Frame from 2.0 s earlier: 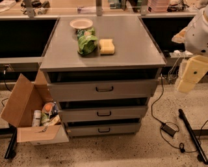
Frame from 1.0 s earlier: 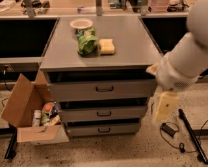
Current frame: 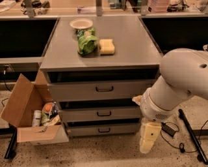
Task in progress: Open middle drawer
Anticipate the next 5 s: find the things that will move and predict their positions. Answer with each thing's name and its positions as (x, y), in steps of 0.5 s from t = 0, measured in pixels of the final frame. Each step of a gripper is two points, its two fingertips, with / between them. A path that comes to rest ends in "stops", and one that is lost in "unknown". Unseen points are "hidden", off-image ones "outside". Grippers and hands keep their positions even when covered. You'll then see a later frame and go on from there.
robot gripper: (133, 99)/(144, 152) (130, 112)/(142, 157) (131, 124)/(142, 162) (132, 128)/(142, 163) (132, 127)/(142, 162) (130, 116)/(139, 151) (128, 106)/(136, 136) (126, 103)/(132, 131) (123, 102)/(128, 129) (122, 104)/(123, 124) (122, 106)/(121, 121)

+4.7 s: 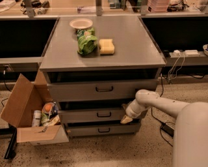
grey drawer with black handle: (103, 112) (103, 113) (103, 114) (103, 115) (103, 115) (103, 116) (103, 116) (103, 116) (103, 116) (103, 117) (103, 119)
robot gripper: (122, 105)/(121, 123) (122, 107)/(121, 120) (121, 108)/(121, 118) (121, 109)/(121, 117) (121, 109)/(121, 117) (122, 106)/(123, 124) (122, 103)/(124, 130) (120, 104)/(124, 132) (115, 109)/(124, 136) (115, 112)/(122, 132) (115, 114)/(119, 129)

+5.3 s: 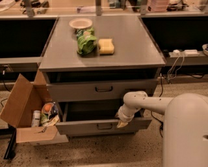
grey drawer with black handle: (103, 120) (104, 120) (104, 121) (104, 121) (104, 121) (104, 121) (104, 121) (104, 122) (104, 124) (104, 126) (105, 128)
robot gripper: (115, 116)/(118, 127) (116, 117)/(119, 127) (117, 118)/(120, 128) (117, 118)/(120, 128) (117, 118)/(122, 132) (117, 117)/(126, 138) (117, 116)/(130, 145) (117, 120)/(127, 143) (118, 123)/(125, 142) (119, 127)/(124, 141) (120, 130)/(124, 139)

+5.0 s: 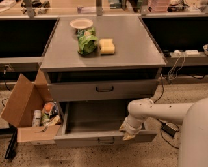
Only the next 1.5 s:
robot gripper: (120, 130)/(124, 139) (120, 126)/(129, 143) (120, 122)/(133, 147) (120, 120)/(137, 149)

